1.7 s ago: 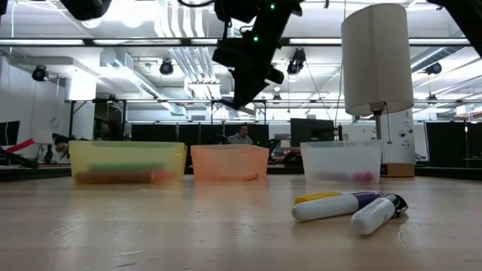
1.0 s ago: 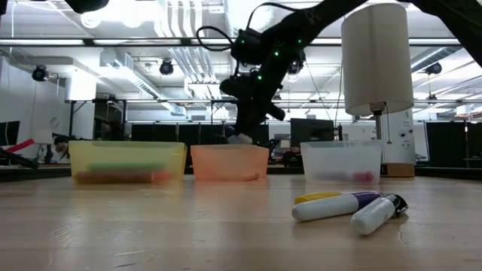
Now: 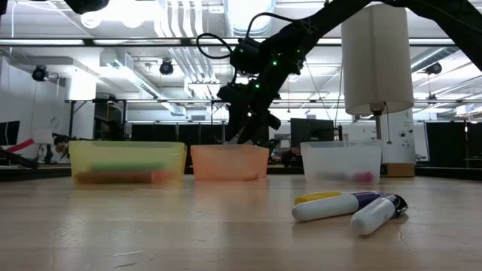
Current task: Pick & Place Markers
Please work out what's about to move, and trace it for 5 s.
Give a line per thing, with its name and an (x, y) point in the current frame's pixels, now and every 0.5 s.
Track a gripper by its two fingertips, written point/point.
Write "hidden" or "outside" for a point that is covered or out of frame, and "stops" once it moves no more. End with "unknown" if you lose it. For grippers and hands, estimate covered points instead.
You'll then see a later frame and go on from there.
robot's right gripper: (227, 140)/(237, 144) (222, 133)/(231, 141) (217, 102)/(224, 113) (228, 85)/(231, 102) (232, 80)/(234, 99) (241, 86)/(242, 105) (244, 82)/(244, 102) (248, 81)/(247, 102) (250, 81)/(248, 102) (250, 81)/(249, 102) (243, 76)/(244, 99)

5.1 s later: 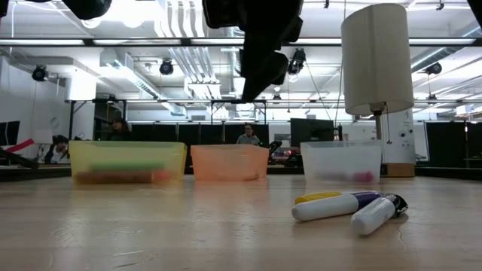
marker with yellow cap: (334, 200) (334, 200) (334, 200) (334, 200) (331, 199) (305, 195) (254, 157) (238, 132) (237, 138) (234, 152) (231, 169)
marker with purple cap: (337, 205) (337, 205) (337, 205) (337, 205) (347, 209) (333, 208) (328, 208) stops
robot's right gripper: (245, 76)/(245, 99) (301, 55)/(294, 90) (350, 95)/(319, 112) (389, 173)/(354, 172) (371, 197)/(348, 192) (347, 200)/(341, 198) (291, 169)/(289, 168) (256, 136)/(256, 135) (243, 135)/(244, 135) (239, 144)/(245, 144) (234, 120)/(238, 122)

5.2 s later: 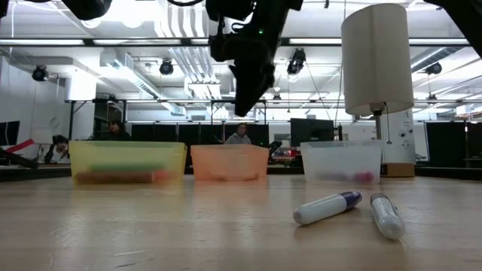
marker with black cap: (386, 216) (386, 216) (386, 216) (386, 216) (386, 216) (386, 216) (386, 216) (397, 217) (409, 217) (414, 218) (415, 218)
robot's right gripper: (236, 115)/(239, 116) (250, 116)/(252, 118) (254, 116)/(256, 117) (261, 116)/(262, 117) (284, 104)/(277, 106) (275, 97)/(268, 100) (304, 106)/(288, 110) (352, 151)/(318, 149) (352, 188)/(315, 183) (350, 234)/(329, 227) (334, 223)/(329, 221)

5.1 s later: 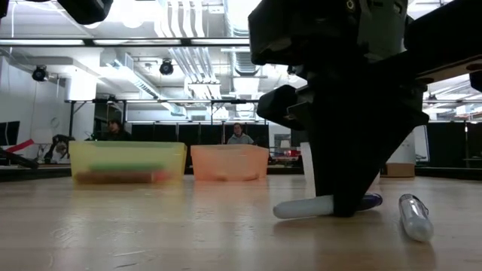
marker with purple cap: (328, 205) (310, 192) (293, 178) (280, 163) (253, 121) (235, 106) (232, 125) (231, 153) (227, 175) stops
robot's right gripper: (332, 220)/(327, 218) (318, 210)/(313, 209) (301, 190)/(297, 189) (285, 169)/(282, 168) (260, 123)/(258, 123) (233, 107)/(233, 106) (229, 124)/(229, 124) (232, 145)/(234, 145) (267, 116)/(263, 121) (311, 89)/(288, 97) (415, 116)/(367, 123)

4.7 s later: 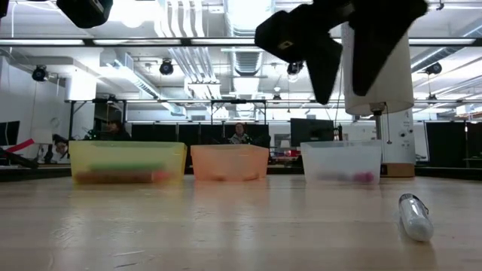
marker with black cap: (415, 218) (415, 218) (415, 216) (380, 196) (321, 166) (262, 136) (237, 143) (235, 173) stops
robot's left gripper: outside outside outside outside outside outside outside outside outside (123, 23)/(112, 5) (110, 26)/(99, 9)
robot's right gripper: (355, 94)/(323, 102) (425, 146)/(374, 148) (451, 209)/(395, 203) (411, 221)/(403, 220) (260, 125)/(259, 125) (235, 108)/(236, 108) (235, 142)/(238, 142) (225, 107)/(233, 112) (200, 42)/(202, 55) (279, 7)/(269, 26) (343, 37)/(330, 49)

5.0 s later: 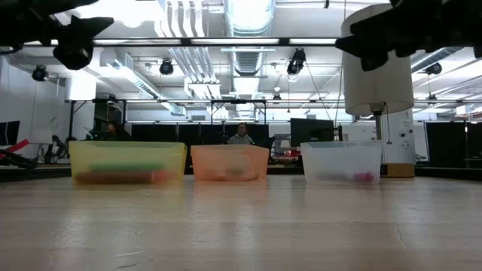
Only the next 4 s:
robot's left gripper: (110, 26)/(99, 9) (101, 31)/(91, 15) (99, 27)/(88, 11) (102, 38)/(91, 24) (104, 59)/(92, 47) (104, 63)/(93, 51) stops
robot's right gripper: (343, 37)/(330, 49) (380, 38)/(364, 51) (400, 56)/(381, 66) (403, 59)/(383, 68) (402, 84)/(382, 90) (403, 98)/(382, 101) stops

